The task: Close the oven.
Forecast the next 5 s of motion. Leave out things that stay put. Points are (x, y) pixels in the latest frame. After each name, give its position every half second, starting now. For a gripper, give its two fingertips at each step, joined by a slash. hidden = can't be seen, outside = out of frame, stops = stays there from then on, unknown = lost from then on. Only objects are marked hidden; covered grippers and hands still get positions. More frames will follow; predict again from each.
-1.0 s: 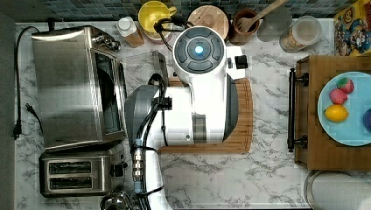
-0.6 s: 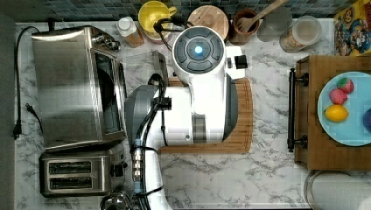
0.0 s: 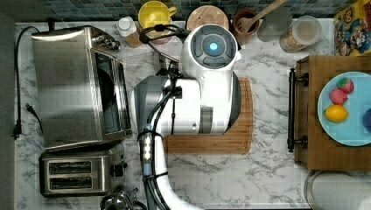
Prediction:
glass toaster oven door: (146, 93) (146, 93) (146, 93) (146, 93) (146, 93) (146, 93) (146, 93) (145, 93) (143, 92) (134, 92) (120, 92)
gripper: (193, 76)/(188, 75) (184, 73)/(179, 73) (189, 81)/(185, 81) (188, 94)/(184, 94) (179, 94)/(176, 94) (173, 93)/(169, 93) (172, 94)/(169, 94) (172, 93)/(168, 93) (167, 92)/(163, 93) (155, 89)/(151, 90) (135, 85)/(130, 87)

